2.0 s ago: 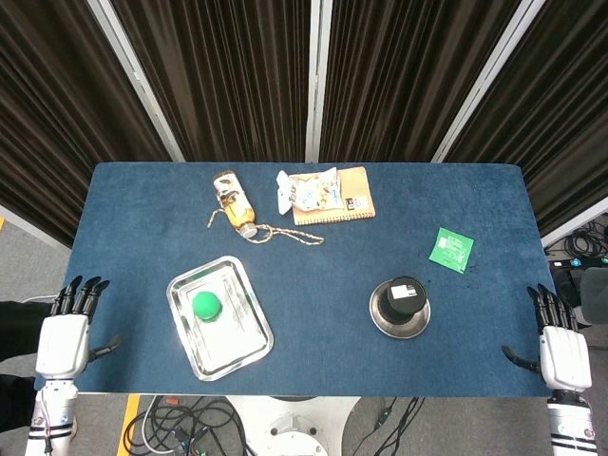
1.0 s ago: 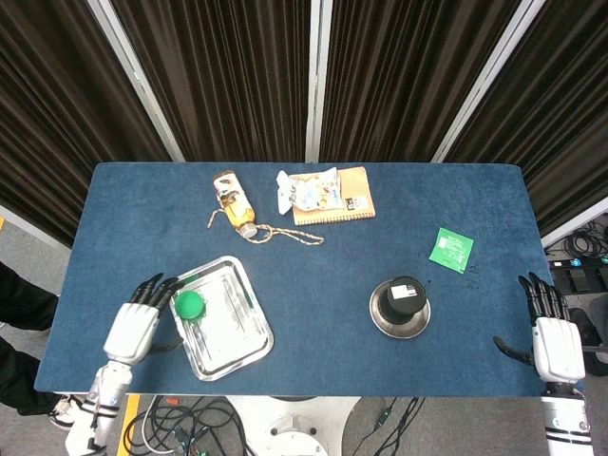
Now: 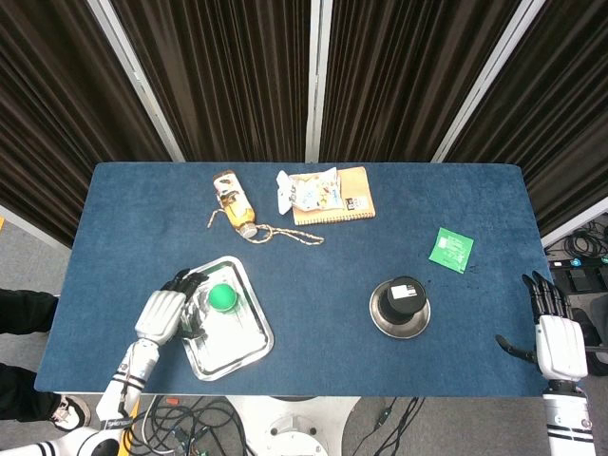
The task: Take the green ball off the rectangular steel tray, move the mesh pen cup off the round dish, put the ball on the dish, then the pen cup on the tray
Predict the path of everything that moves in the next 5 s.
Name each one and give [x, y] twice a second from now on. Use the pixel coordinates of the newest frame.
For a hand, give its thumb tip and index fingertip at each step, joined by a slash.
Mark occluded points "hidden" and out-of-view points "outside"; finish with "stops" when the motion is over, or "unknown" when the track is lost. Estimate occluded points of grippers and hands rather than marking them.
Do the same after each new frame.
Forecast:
green ball: [221, 296] [208, 300] [208, 300] [225, 291] [287, 297] [302, 314] [307, 305] [306, 290] stops
left robot hand: [204, 333]/[208, 276] [211, 329]/[216, 278] [217, 319]/[220, 280] [233, 306]/[235, 276] [288, 316]/[300, 287] [303, 332]/[316, 303] [302, 333]/[325, 286] [245, 316]/[256, 263] [168, 328]/[163, 272] [165, 329]/[159, 274] [162, 329]/[156, 274]
right robot hand: [496, 336]/[523, 276] [497, 337]/[524, 276] [501, 337]/[528, 277] [503, 337]/[532, 277] [508, 336]/[540, 276] [511, 335]/[543, 276] [510, 334]/[541, 276] [487, 329]/[507, 266] [435, 319]/[429, 256] [398, 318]/[387, 259] [390, 312]/[380, 267]

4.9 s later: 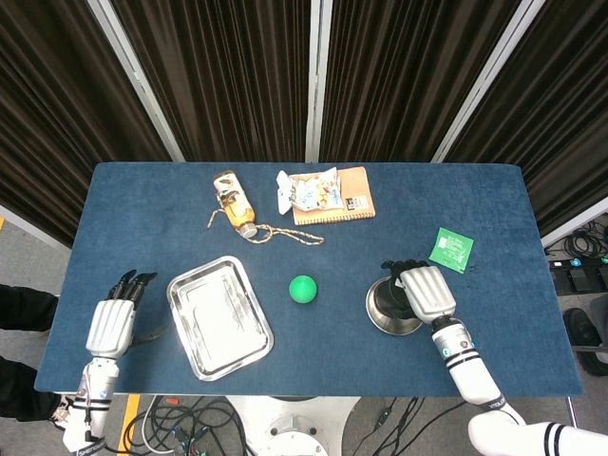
black mesh pen cup: [399, 296] [392, 294] [346, 320] [320, 330] [311, 331] stops
left robot hand: [162, 329]/[157, 274] [161, 329]/[155, 274] [159, 329]/[153, 274] [157, 329]/[150, 275] [156, 330]/[148, 276] [155, 329]/[146, 275] [154, 329]/[145, 275] stops
right robot hand: [391, 312]/[382, 266] [382, 312]/[371, 271] [343, 337]/[323, 300] [319, 349]/[293, 313] [313, 349]/[278, 306] [334, 327]/[298, 272] [351, 295]/[315, 244] [336, 298]/[292, 255] [321, 300]/[281, 267] [316, 300]/[283, 277] [320, 298]/[291, 274]

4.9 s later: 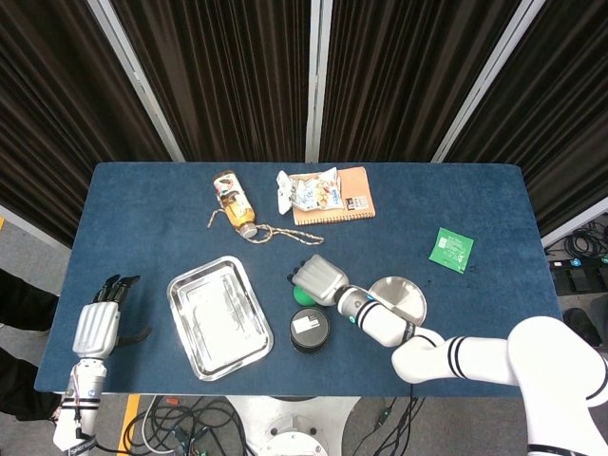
green ball: [307, 292] [319, 276] [388, 293] [398, 298] [398, 290] [397, 301] [395, 296] [394, 291] stops
black mesh pen cup: [310, 331] [310, 331] [310, 331] [310, 331] [310, 331] [310, 331] [310, 331] [310, 331] [308, 328] [281, 315] [237, 301]
left robot hand: [150, 329]/[140, 276] [152, 329]/[143, 276] [158, 330]/[151, 275] [159, 328]/[152, 273] [160, 327]/[155, 271] [215, 339]/[222, 283] [263, 353]/[292, 298] [284, 357]/[324, 309] [287, 351]/[325, 310] [266, 336]/[296, 297] [225, 322]/[246, 279]
right robot hand: [316, 301]/[288, 278] [333, 288]/[303, 258] [397, 308]/[376, 274] [406, 313]/[387, 279] [413, 312]/[389, 258] [452, 300]/[458, 231] [477, 298]/[495, 226] [484, 298]/[504, 225] [480, 300]/[496, 228] [472, 303]/[485, 232] [464, 305]/[474, 235]

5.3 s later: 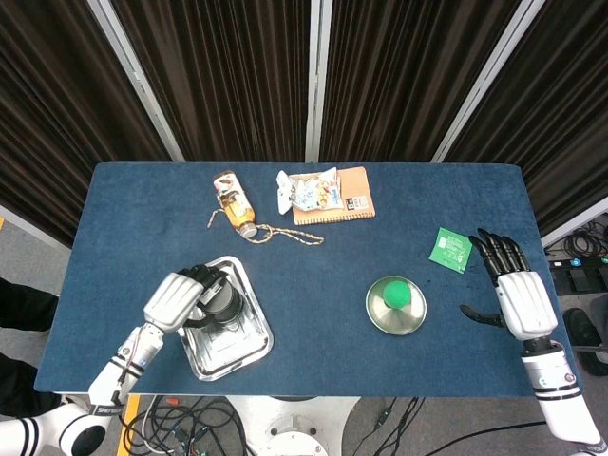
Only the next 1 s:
left robot hand: [209, 320]/[226, 276] [205, 324]/[222, 266] [145, 317]/[131, 252]
right robot hand: [461, 306]/[469, 237] [459, 307]/[467, 237] [474, 324]/[486, 257]

